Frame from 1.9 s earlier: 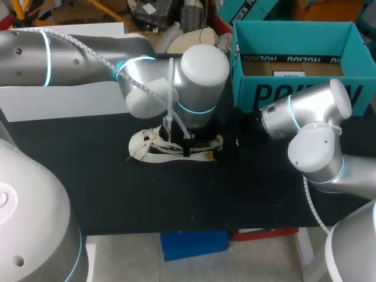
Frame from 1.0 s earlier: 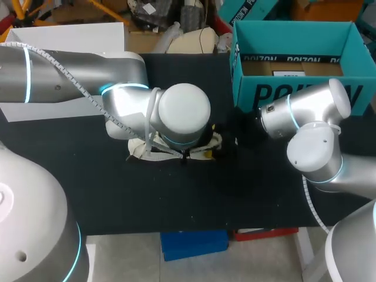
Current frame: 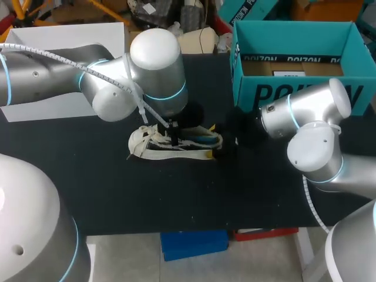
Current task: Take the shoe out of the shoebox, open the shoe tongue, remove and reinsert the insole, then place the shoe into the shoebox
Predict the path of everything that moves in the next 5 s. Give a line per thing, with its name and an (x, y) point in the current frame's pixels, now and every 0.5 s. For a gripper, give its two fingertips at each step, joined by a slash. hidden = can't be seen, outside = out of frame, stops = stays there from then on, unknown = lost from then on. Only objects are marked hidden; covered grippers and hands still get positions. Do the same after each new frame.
blue and white insole: (179, 143) (180, 143) (181, 143) (181, 143) (182, 143) (183, 142) (195, 134) (208, 127) (208, 116) (199, 103) (193, 90)
robot's left gripper: (179, 140)/(179, 141) (180, 140)/(180, 141) (184, 136)/(184, 147) (191, 138)/(191, 148) (201, 136)/(201, 146) (207, 140)/(207, 143) (212, 141)/(212, 143) (229, 129)/(229, 132) (224, 97)/(224, 100) (208, 90)/(207, 92) (207, 64)/(207, 66)

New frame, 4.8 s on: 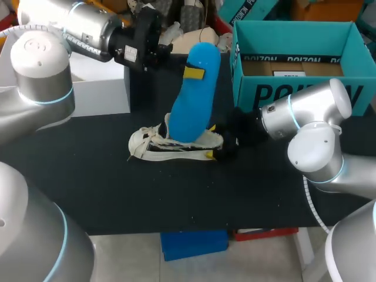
blue and white insole: (194, 95) (192, 83) (192, 71) (193, 65) (193, 68) stops
robot's left gripper: (206, 72)/(205, 74) (206, 54)/(205, 55) (200, 32)/(200, 32) (200, 24)/(200, 25) (200, 27)/(200, 28) stops
robot's right gripper: (204, 156)/(207, 137) (204, 156)/(207, 137) (204, 156)/(207, 137) (204, 156)/(207, 137) (206, 155)/(208, 136) (217, 152)/(218, 129) (217, 150)/(216, 128) (214, 148)/(213, 125) (214, 150)/(213, 128) (212, 149)/(211, 127) (209, 148)/(208, 125)

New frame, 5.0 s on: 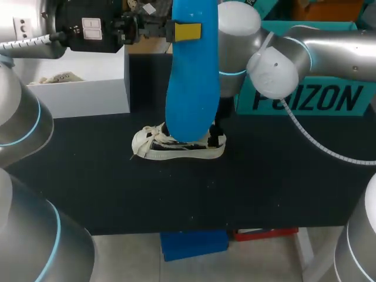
robot's right gripper: (209, 148)/(208, 125) (212, 148)/(212, 125) (213, 151)/(213, 129) (212, 154)/(212, 132) (211, 155)/(211, 134) (216, 153)/(217, 131) (213, 137)/(211, 115) (200, 130)/(196, 108) (195, 132)/(191, 111) (190, 135)/(188, 115) (187, 131)/(186, 124)

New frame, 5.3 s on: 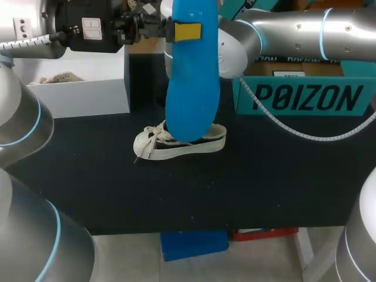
black and white sneaker: (180, 139) (181, 138) (190, 124) (194, 110) (192, 111) (191, 121) (192, 129) (194, 132) stops
robot's right gripper: (187, 127)/(187, 127) (187, 127)/(187, 127) (198, 116)/(198, 115) (203, 101)/(203, 100) (203, 104)/(203, 104) (199, 117)/(199, 117) (201, 126)/(201, 126) (202, 132)/(206, 132) (187, 119)/(211, 125) (194, 111)/(216, 122) (200, 105)/(218, 119)

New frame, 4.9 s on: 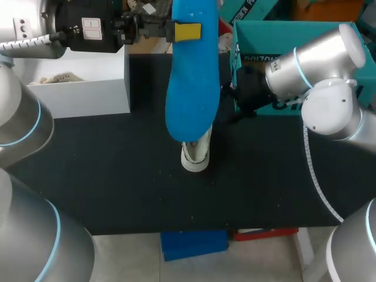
blue and white insole: (193, 69) (193, 69) (193, 69) (193, 69) (199, 70) (209, 94) (210, 95) (205, 106) (196, 126) (197, 137) (197, 142)
robot's left gripper: (200, 28)/(200, 29) (200, 28)/(200, 29) (200, 28)/(200, 29) (200, 28)/(200, 29) (205, 39)/(204, 40) (218, 76)/(218, 79) (220, 75)/(220, 78) (207, 95)/(207, 98) (197, 122)/(196, 125) (202, 132)/(202, 136) (199, 158)/(198, 160)
robot's right gripper: (198, 109)/(217, 122) (207, 97)/(219, 116) (207, 87)/(214, 109) (213, 82)/(212, 105) stops

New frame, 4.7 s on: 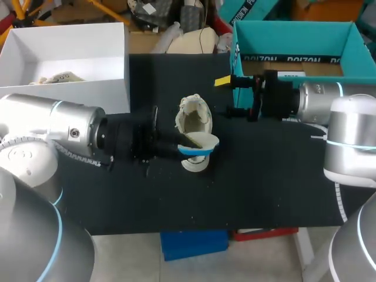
blue and white insole: (199, 144) (196, 141) (190, 144) (182, 143) (184, 125) (186, 117) (184, 118) stops
robot's left gripper: (201, 146)/(200, 150) (200, 158)/(200, 160) (202, 165)/(201, 167) (185, 167)/(185, 169) (191, 145)/(191, 147) (193, 137)/(193, 138) (189, 141)/(189, 143) stops
robot's right gripper: (214, 85)/(212, 107) (214, 84)/(212, 107) (214, 85)/(212, 107) (214, 84)/(212, 107) (214, 84)/(212, 107) (214, 84)/(212, 107) (214, 85)/(212, 107) (205, 93)/(206, 115) (191, 102)/(192, 118) (183, 104)/(185, 113) (182, 109)/(182, 112)

